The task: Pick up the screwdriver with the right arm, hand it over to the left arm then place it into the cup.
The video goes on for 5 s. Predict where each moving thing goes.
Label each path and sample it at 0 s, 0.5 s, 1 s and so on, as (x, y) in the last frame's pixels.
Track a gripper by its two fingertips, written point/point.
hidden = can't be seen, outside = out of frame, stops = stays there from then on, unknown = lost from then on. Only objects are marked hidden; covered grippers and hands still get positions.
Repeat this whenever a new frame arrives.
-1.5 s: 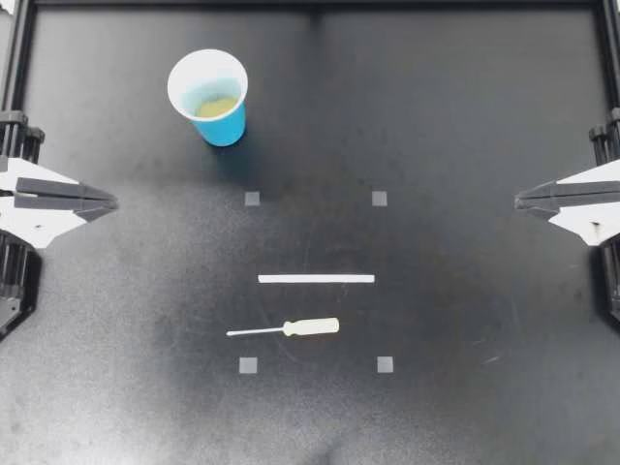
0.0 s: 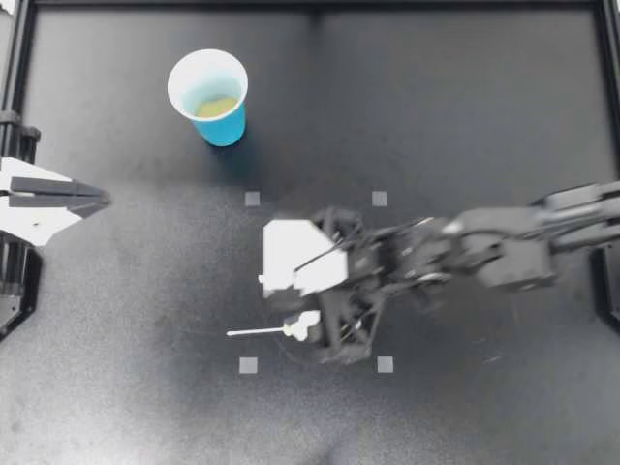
yellow-handled screwdriver: (295, 328) (295, 328) (295, 328) (285, 316) (271, 299) (249, 272) (212, 229) (191, 212) (187, 212) (189, 213) (192, 202)
robot's left gripper: (93, 197)/(93, 204) (93, 198)/(93, 205) (93, 198)/(92, 205) (94, 199)/(93, 205) (126, 188)/(123, 232) (155, 178)/(151, 243) (162, 176)/(158, 241) (170, 176)/(167, 241) (176, 203)/(176, 208) (177, 204)/(177, 207) (177, 190)/(177, 193)
robot's right gripper: (290, 332)/(288, 274) (293, 347)/(290, 297) (298, 346)/(296, 302) (297, 329)/(297, 320) (291, 325)/(291, 315) (276, 267)/(276, 257) (233, 228)/(234, 217) (205, 223)/(206, 212) (205, 224)/(206, 213) (202, 238)/(207, 195) (236, 244)/(242, 176)

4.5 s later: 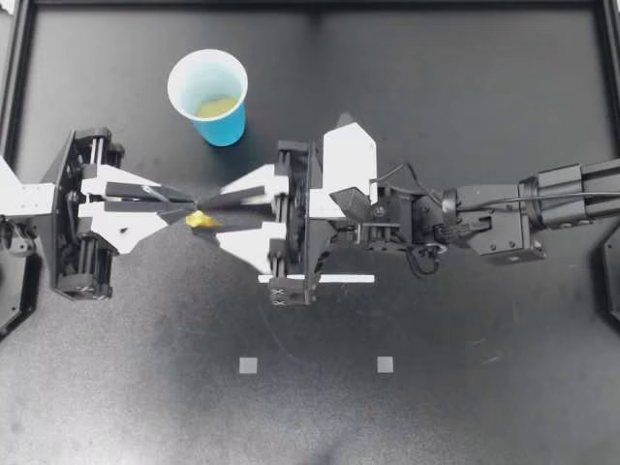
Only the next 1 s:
yellow-handled screwdriver: (189, 213) (192, 202) (178, 111)
robot's left gripper: (177, 204)/(177, 207) (177, 190)/(177, 193) (166, 90)/(167, 92)
robot's right gripper: (202, 238)/(207, 195) (236, 244)/(242, 176) (323, 214)/(327, 143)

